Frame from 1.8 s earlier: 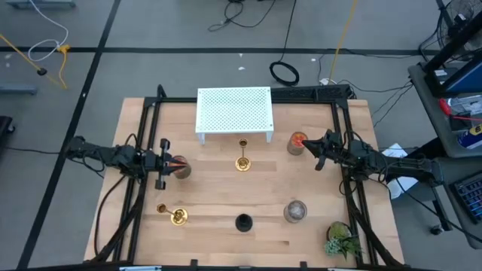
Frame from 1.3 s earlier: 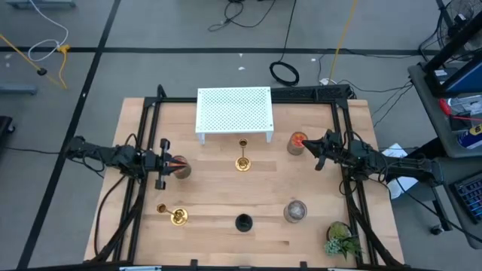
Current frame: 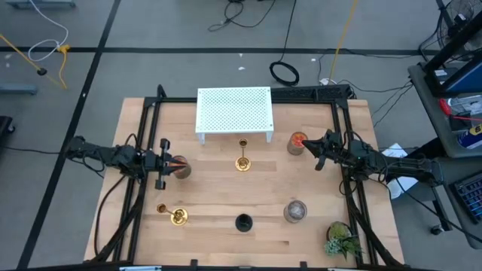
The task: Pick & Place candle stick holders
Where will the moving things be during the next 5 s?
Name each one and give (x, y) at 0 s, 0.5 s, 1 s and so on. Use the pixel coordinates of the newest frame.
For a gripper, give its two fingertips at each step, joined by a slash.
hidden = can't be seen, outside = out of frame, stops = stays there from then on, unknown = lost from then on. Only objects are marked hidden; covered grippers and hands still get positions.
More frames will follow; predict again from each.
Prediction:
robot's left gripper: (186, 164)/(186, 166) (186, 164)/(186, 166) (186, 164)/(186, 166) (186, 164)/(186, 166) (186, 164)/(186, 166) (186, 164)/(186, 166) (186, 164)/(186, 166) (186, 164)/(186, 166) (186, 164)/(186, 166) (185, 162)/(185, 164) (180, 151)/(180, 158)

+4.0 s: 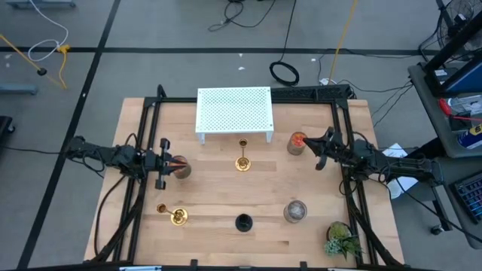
gold candlestick holder: (242, 156) (242, 156) (242, 156) (242, 156) (242, 156) (242, 156) (246, 136) (251, 111) (255, 92) (258, 83) (259, 82)
robot's left gripper: (186, 164)/(186, 166) (185, 162)/(185, 164) (180, 151)/(180, 158) (180, 145)/(180, 154) stops
robot's right gripper: (303, 142)/(303, 141) (309, 147)/(309, 147) (295, 150)/(294, 142) (259, 154)/(259, 145) (243, 153)/(244, 145) (239, 153)/(240, 147) (240, 151)/(240, 150) (249, 129)/(249, 128) (261, 73)/(261, 73) (256, 75)/(256, 75) (257, 75)/(257, 74)

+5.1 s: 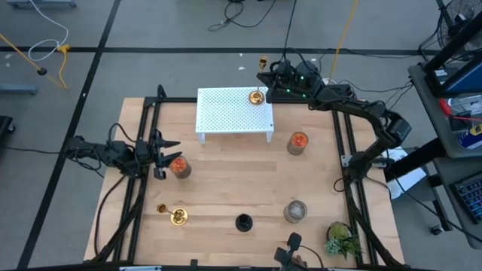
black candlestick holder: (244, 223) (244, 223) (244, 223) (244, 223) (244, 223) (244, 223) (244, 222) (243, 220) (239, 195) (231, 154) (228, 112)
robot's left gripper: (181, 144)/(182, 153) (182, 145)/(183, 154) (184, 148)/(185, 157) (186, 155)/(185, 164) stops
robot's right gripper: (257, 75)/(258, 74) (256, 76)/(258, 73) (256, 87)/(259, 80) (270, 112)/(273, 105) (266, 175)/(264, 167) (256, 217)/(251, 209) (241, 234)/(236, 225) (240, 220)/(238, 216) (234, 206)/(234, 206) (227, 157)/(227, 156) (227, 106)/(228, 106)

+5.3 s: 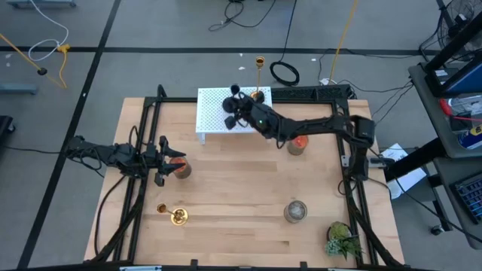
black candlestick holder: (232, 99) (234, 95) (236, 94) stops
robot's left gripper: (186, 155)/(185, 164) (186, 155)/(185, 164) (186, 155)/(185, 164) (186, 155)/(185, 164) (186, 156)/(186, 165) (187, 163)/(185, 173) (180, 184)/(175, 193) (170, 199)/(162, 206) (174, 204)/(166, 211) (174, 210)/(166, 217) (178, 212)/(171, 219)
robot's right gripper: (230, 98)/(230, 98) (233, 92)/(234, 92) (235, 92)/(236, 92) (236, 91)/(238, 90) (234, 96)/(238, 93) (236, 102)/(241, 98) (228, 124)/(232, 118) (225, 136)/(229, 129) stops

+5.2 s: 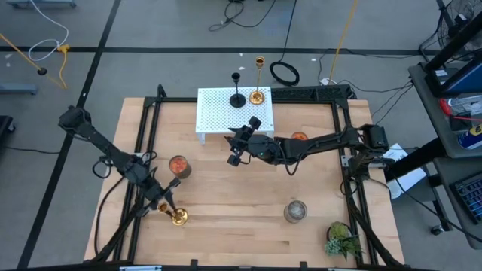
gold candlestick holder: (174, 214) (182, 202) (191, 172) (198, 132) (203, 98) (206, 85) stops
robot's left gripper: (176, 214)/(173, 217) (184, 202)/(183, 203) (195, 167)/(195, 168) (202, 120)/(202, 121) (207, 88)/(207, 89) (208, 80)/(208, 80) (209, 83)/(210, 84) (207, 84)/(211, 90) (195, 94)/(200, 103) (190, 142)/(192, 148) (181, 163)/(183, 169)
robot's right gripper: (225, 135)/(229, 129) (225, 136)/(229, 129) (234, 161)/(237, 153) (250, 170)/(251, 162) (256, 170)/(256, 162) (257, 166)/(257, 159) stops

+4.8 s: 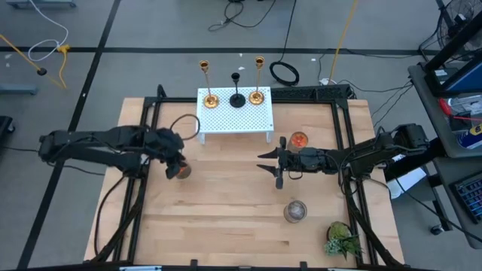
grey glass candle with orange top: (180, 167) (180, 167) (180, 167) (182, 168) (198, 147) (208, 126) (208, 116) stops
robot's left gripper: (184, 159)/(186, 165) (180, 168)/(182, 175) (180, 169)/(181, 175) (184, 173)/(184, 173) (200, 160)/(200, 160) (206, 131)/(206, 131) (208, 122)/(208, 122) (209, 122)/(209, 123) (210, 115)/(210, 120) (212, 111)/(213, 116) (203, 111)/(205, 117)

